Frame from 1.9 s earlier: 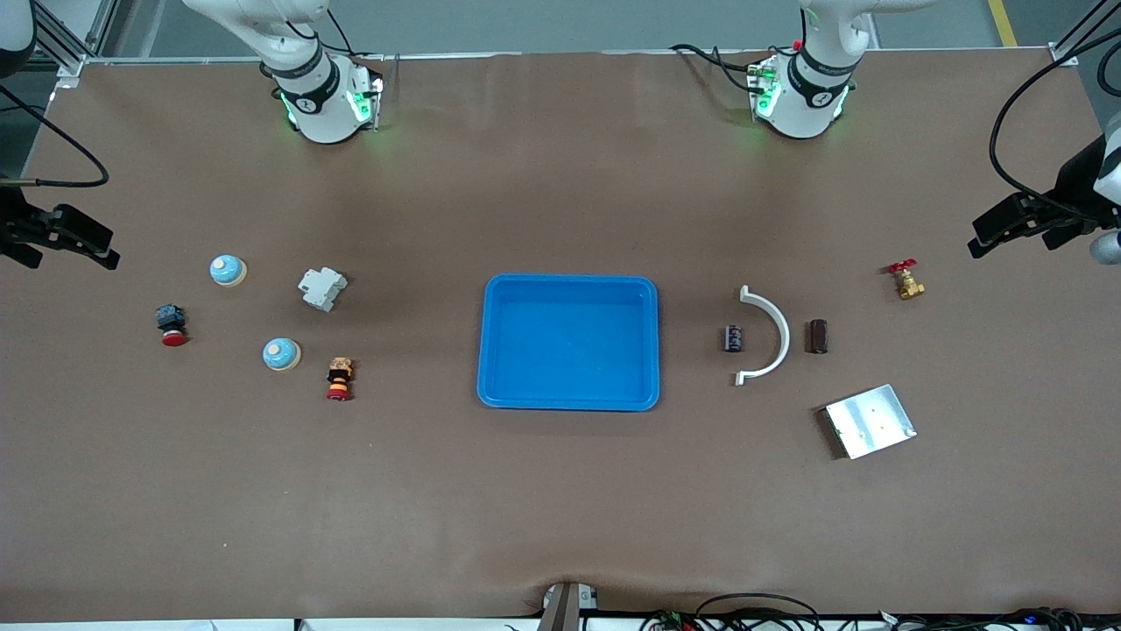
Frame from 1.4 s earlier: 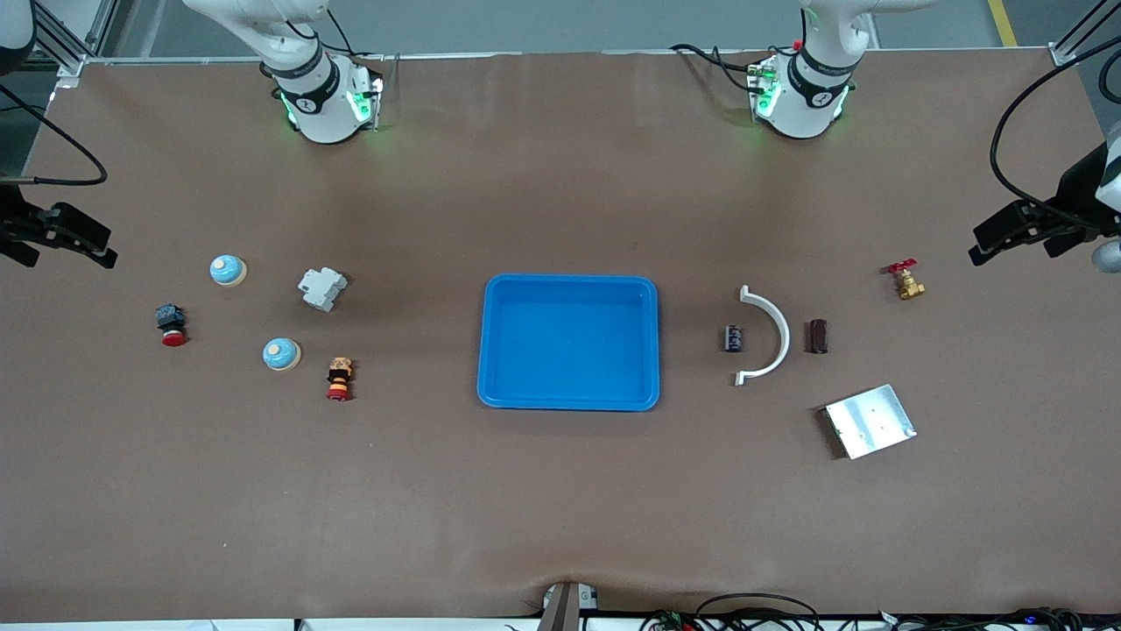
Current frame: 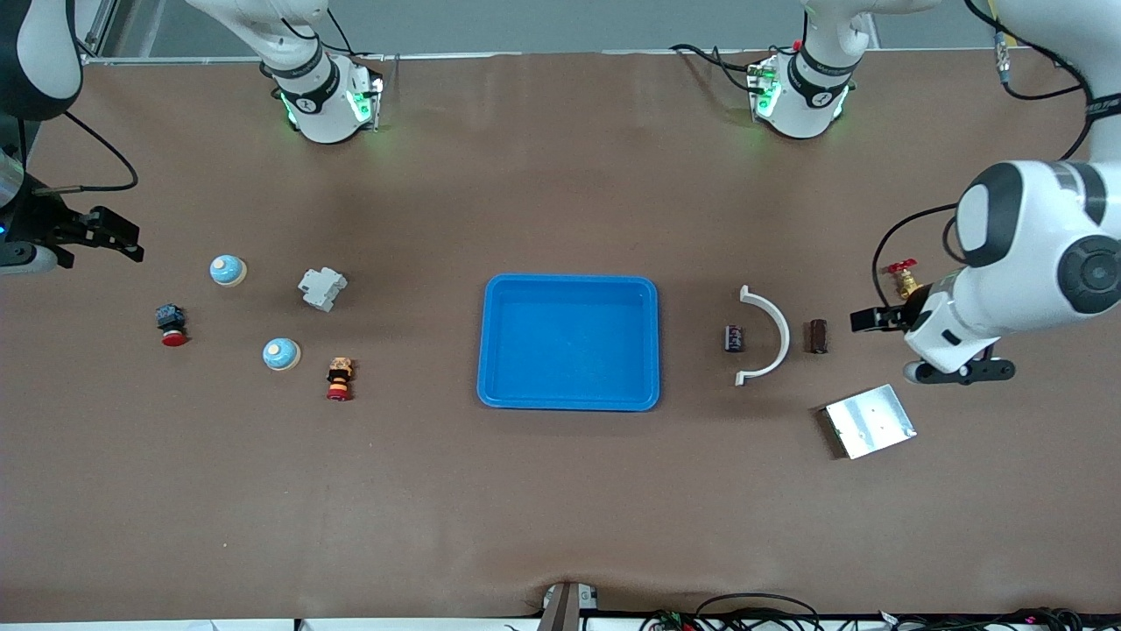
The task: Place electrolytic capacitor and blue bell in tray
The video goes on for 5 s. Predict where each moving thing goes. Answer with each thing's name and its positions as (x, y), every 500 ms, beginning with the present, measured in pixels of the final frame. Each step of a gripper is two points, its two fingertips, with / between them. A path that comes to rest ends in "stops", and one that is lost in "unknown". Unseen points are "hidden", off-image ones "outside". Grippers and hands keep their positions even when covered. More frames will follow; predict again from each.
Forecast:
dark brown electrolytic capacitor: (816, 335) (816, 335) (816, 335) (816, 335) (816, 335) (816, 335) (816, 335) (816, 335) (816, 335) (811, 334) (772, 325)
robot's left gripper: (858, 326)/(912, 323) (826, 342)/(877, 342) (807, 339)/(855, 340) (800, 328)/(846, 329) (801, 333)/(846, 333) (798, 334)/(842, 334) (800, 336)/(839, 336) (812, 337)/(826, 337) (814, 341)/(828, 341) (814, 336)/(829, 334) (786, 327)/(801, 322)
robot's right gripper: (75, 263)/(139, 257) (94, 270)/(153, 262) (124, 270)/(178, 263) (138, 267)/(189, 262) (148, 276)/(195, 270) (175, 278)/(220, 273) (189, 275)/(232, 270) (198, 274)/(240, 268) (206, 276)/(247, 270) (213, 277)/(246, 272) (217, 278)/(245, 274)

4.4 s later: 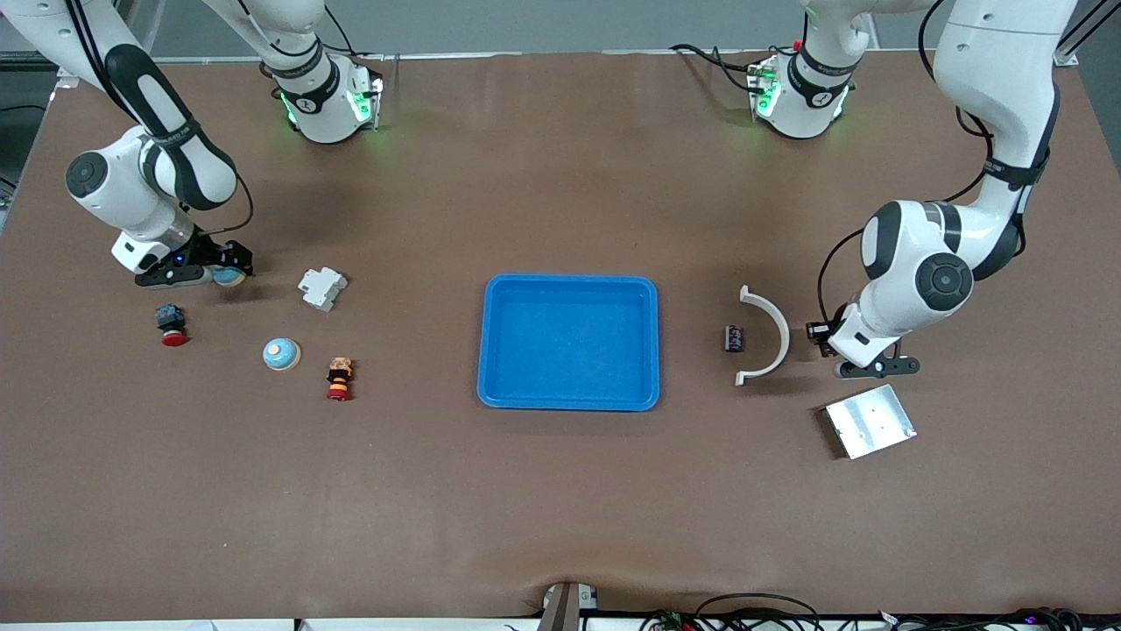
blue bell: (229, 273) (236, 274) (243, 274) (254, 268) (318, 266) (398, 260) (457, 264) (511, 272) (529, 292) (529, 305) (527, 313)
dark brown electrolytic capacitor: (820, 337) (781, 327) (736, 318) (664, 312) (627, 316) (620, 319) (618, 319) (618, 317) stops
robot's left gripper: (817, 340)/(832, 338) (797, 327)/(811, 323) (732, 319)/(746, 312) (664, 314)/(677, 306) (625, 316)/(636, 307) (618, 319)/(628, 310) (616, 319)/(626, 309) (615, 315)/(625, 306) (615, 319)/(629, 305) (610, 331)/(640, 301) (632, 354)/(661, 321)
robot's right gripper: (209, 276)/(247, 271) (216, 277)/(244, 273) (231, 277)/(258, 271) (241, 271)/(271, 268) (308, 267)/(339, 269) (382, 257)/(412, 264) (451, 260)/(480, 270) (502, 265)/(528, 279) (515, 285)/(540, 300) (520, 296)/(544, 311) (515, 306)/(539, 322)

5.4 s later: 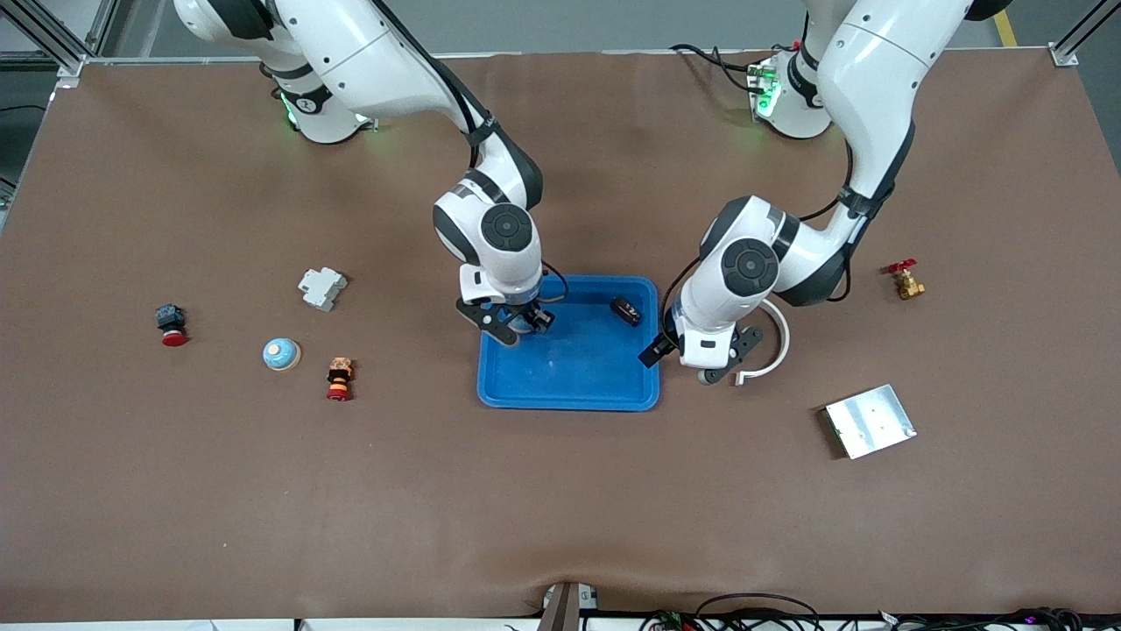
robot's left gripper: (650, 358)/(683, 328) (667, 356)/(707, 335) (684, 352)/(727, 339) (701, 346)/(746, 341) (702, 336)/(746, 333) (705, 338)/(749, 335) (705, 338)/(747, 335) (712, 339)/(737, 337) (717, 339)/(732, 338) (717, 344)/(732, 341) (709, 356)/(723, 349)
robot's right gripper: (510, 312)/(534, 329) (514, 313)/(538, 329) (511, 311)/(542, 332) (496, 314)/(531, 340) (461, 316)/(501, 342) (402, 323)/(449, 337) (365, 328)/(414, 341) (286, 347)/(338, 353) (236, 345)/(287, 345) (231, 346)/(278, 345) (241, 349)/(288, 348)

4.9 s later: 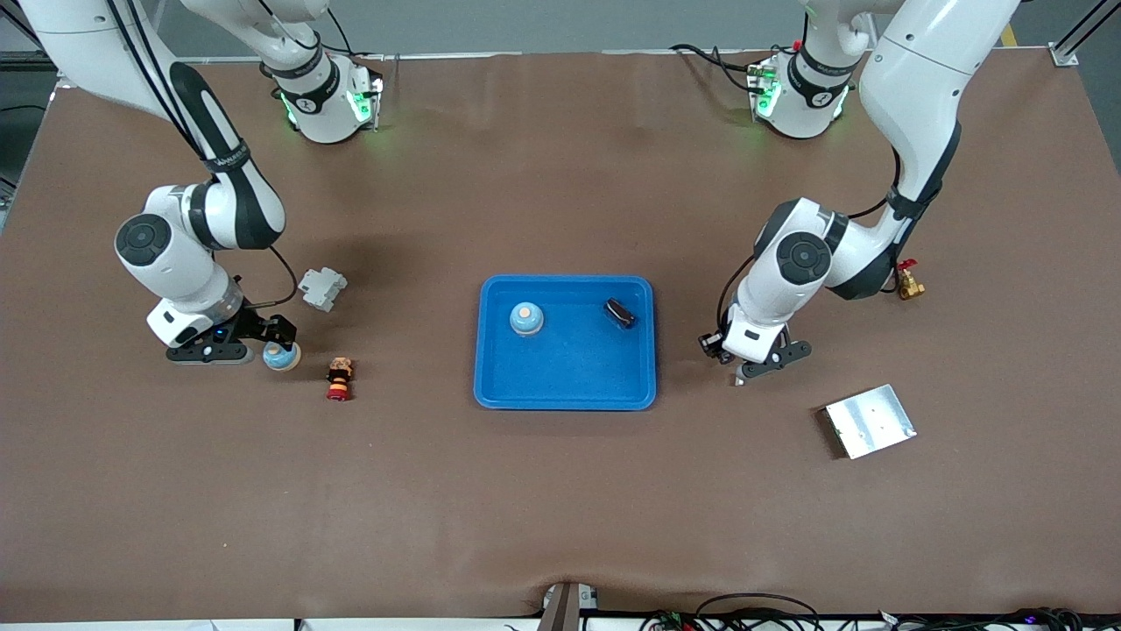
blue bell: (280, 354) (280, 354) (282, 355) (284, 356) (288, 357) (292, 357) (307, 355) (346, 347) (390, 338) (431, 333) (467, 334)
black capacitor with grey stripe: (718, 347) (707, 354) (672, 363) (641, 369) (630, 365) (620, 362) stops
robot's left gripper: (713, 353)/(728, 348) (700, 364)/(712, 354) (670, 382)/(677, 369) (631, 381)/(638, 368) (620, 378)/(631, 367) (614, 373)/(625, 364) (605, 365)/(617, 356) (604, 362)/(616, 353) (607, 363)/(618, 354) (607, 364)/(621, 353) (603, 377)/(635, 350)
robot's right gripper: (239, 349)/(286, 347) (248, 352)/(294, 351) (255, 355)/(300, 353) (262, 355)/(306, 353) (269, 357)/(301, 355) (272, 357)/(304, 354) (280, 355)/(312, 352) (335, 342)/(367, 344) (373, 334)/(405, 340) (419, 325)/(449, 336) (453, 323)/(482, 338)

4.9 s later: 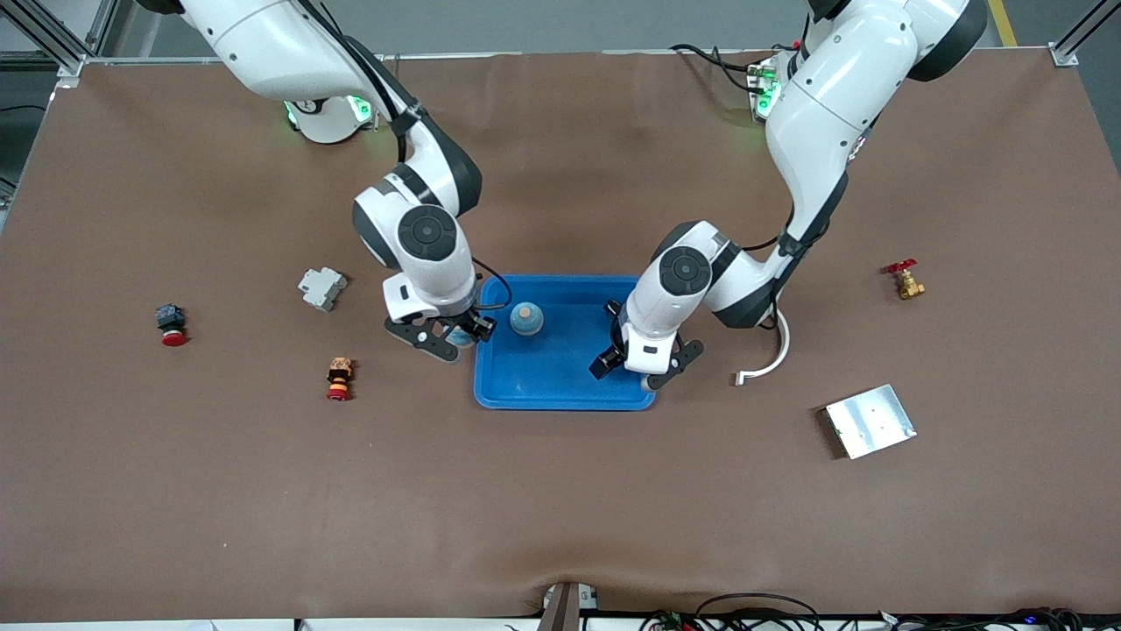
blue bell: (461, 333) (486, 336) (499, 342) (507, 352) (514, 362) stops
robot's left gripper: (601, 373)/(632, 349) (618, 389)/(650, 361) (660, 400)/(690, 368) (714, 397)/(749, 369) (792, 381)/(835, 360) (840, 371)/(888, 357) (856, 359)/(908, 353) (880, 346)/(935, 340) (915, 336)/(972, 331) (948, 292)/(1011, 286) (945, 262)/(1008, 254)
robot's right gripper: (446, 323)/(475, 337) (468, 326)/(496, 341) (485, 328)/(511, 346) (502, 340)/(526, 359) (500, 350)/(524, 370) (505, 355)/(528, 374) (504, 355)/(527, 375) (497, 351)/(531, 380) (494, 356)/(527, 385) (478, 360)/(515, 389) (444, 362)/(485, 388)

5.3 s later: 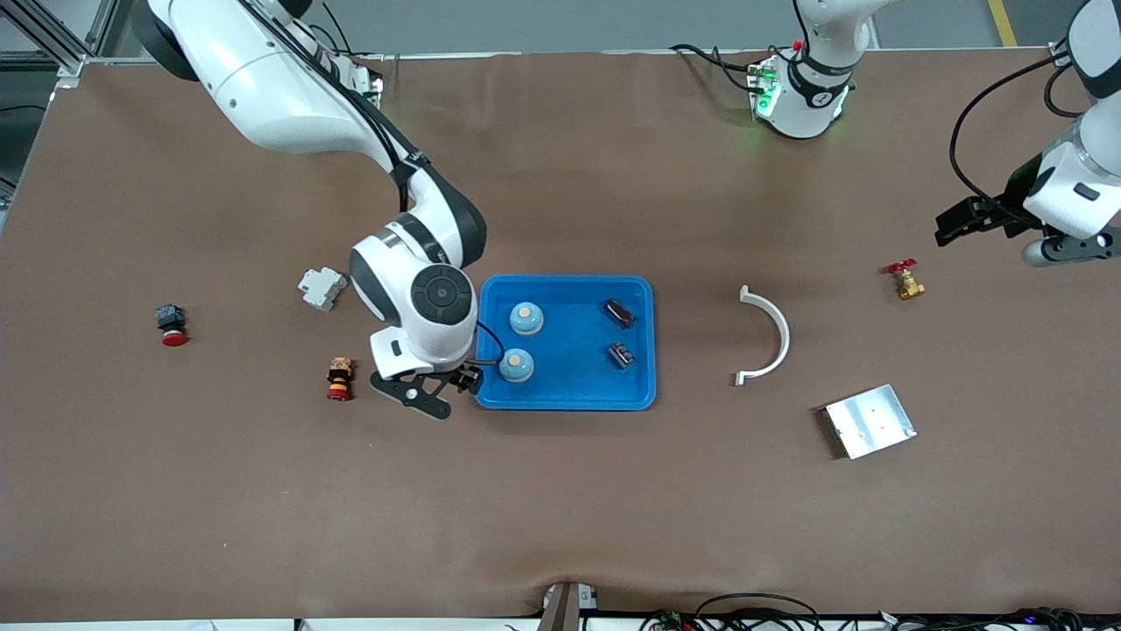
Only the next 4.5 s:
robot's left gripper: (941, 242)/(1004, 233) (925, 226)/(987, 219) (958, 231)/(1024, 226) (987, 264)/(1052, 259) (1002, 270)/(1069, 263) (993, 272)/(1060, 266) stops
robot's right gripper: (413, 365)/(459, 387) (336, 385)/(391, 394) (241, 400)/(296, 401) (174, 382)/(235, 387) (129, 349)/(195, 357) (96, 332)/(161, 340) (66, 307)/(133, 316) (55, 292)/(124, 301) (64, 290)/(129, 298) (55, 271)/(122, 279)

